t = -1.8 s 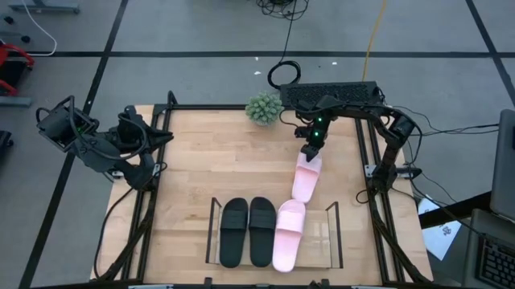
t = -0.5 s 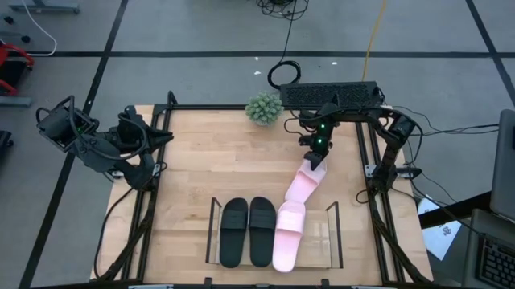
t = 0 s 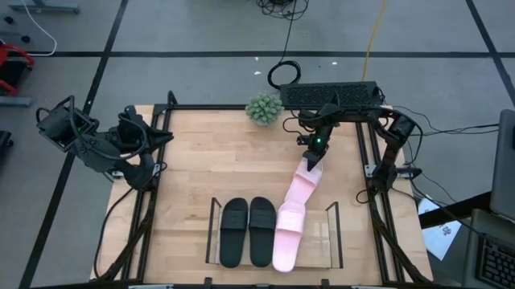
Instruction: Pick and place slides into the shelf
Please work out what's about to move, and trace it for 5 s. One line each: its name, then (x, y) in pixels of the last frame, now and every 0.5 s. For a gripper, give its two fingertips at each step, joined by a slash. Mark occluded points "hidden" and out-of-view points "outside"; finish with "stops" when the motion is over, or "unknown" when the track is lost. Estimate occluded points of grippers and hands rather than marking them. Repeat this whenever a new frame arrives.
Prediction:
pink slide sandal: (303, 181) (303, 181) (303, 178) (308, 155) (309, 138) (304, 139) (315, 168) (331, 203) (329, 219) (323, 222) (321, 222)
robot's left gripper: (173, 135)/(174, 137) (173, 135)/(174, 137) (173, 135)/(174, 137) (173, 135)/(174, 137) (173, 135)/(174, 138) (176, 142)/(176, 145) (183, 149)/(184, 152) (189, 154)/(190, 157) stops
robot's right gripper: (308, 171)/(311, 168) (309, 170)/(310, 169) (310, 167)/(310, 167) (318, 144)/(319, 144) (320, 133)/(320, 133) (319, 127)/(319, 127) (327, 152)/(327, 152) (341, 191)/(341, 191) (334, 203)/(334, 203) (327, 206)/(327, 206) (325, 205)/(325, 205)

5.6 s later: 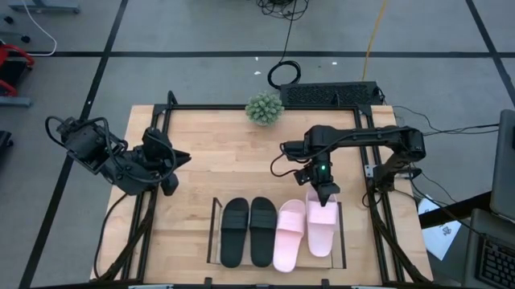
pink slide sandal: (321, 222) (321, 225) (321, 228) (321, 230) (319, 234) (321, 234) (318, 232) (318, 235) (319, 236) stops
robot's right gripper: (324, 206)/(324, 206) (322, 209)/(322, 209) (323, 210)/(323, 210) (323, 212)/(323, 212) (320, 216)/(320, 216) (321, 217)/(321, 217) (315, 215)/(315, 215) (315, 218)/(315, 218) (317, 218)/(317, 218) (319, 222)/(319, 222) (315, 222)/(315, 222)

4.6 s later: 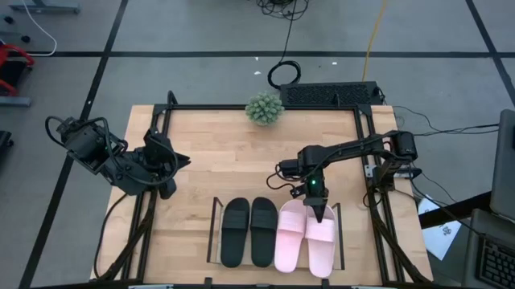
robot's left gripper: (189, 159)/(190, 162) (189, 160)/(190, 163) (189, 161)/(190, 163) (189, 161)/(190, 164) (189, 161)/(190, 164) (186, 155)/(187, 158) (149, 129)/(149, 131) (147, 136)/(147, 138) (161, 155)/(160, 157) (161, 151)/(160, 152) (174, 165)/(173, 167)
robot's right gripper: (319, 222)/(319, 222) (315, 221)/(315, 221) (314, 221)/(314, 221) (307, 212)/(309, 211) (302, 206)/(303, 206) (287, 185)/(286, 184) (330, 161)/(328, 159) (362, 155)/(360, 152) (341, 172)/(339, 170) (347, 171)/(345, 169) (341, 174)/(339, 172)

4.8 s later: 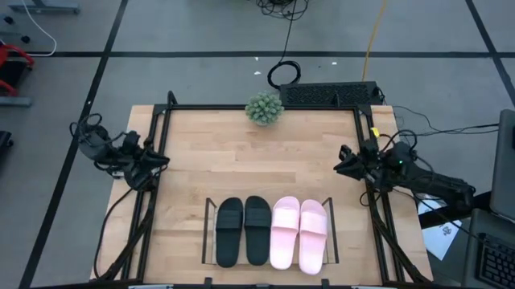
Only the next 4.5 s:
robot's left gripper: (169, 161)/(168, 162) (178, 168)/(177, 170) (190, 177)/(189, 179) (194, 166)/(194, 168) (199, 168)/(199, 170) stops
robot's right gripper: (339, 170)/(337, 168) (347, 174)/(344, 172) (345, 174)/(342, 172) (340, 172)/(337, 170) (325, 165)/(324, 162) (324, 165)/(323, 162) stops

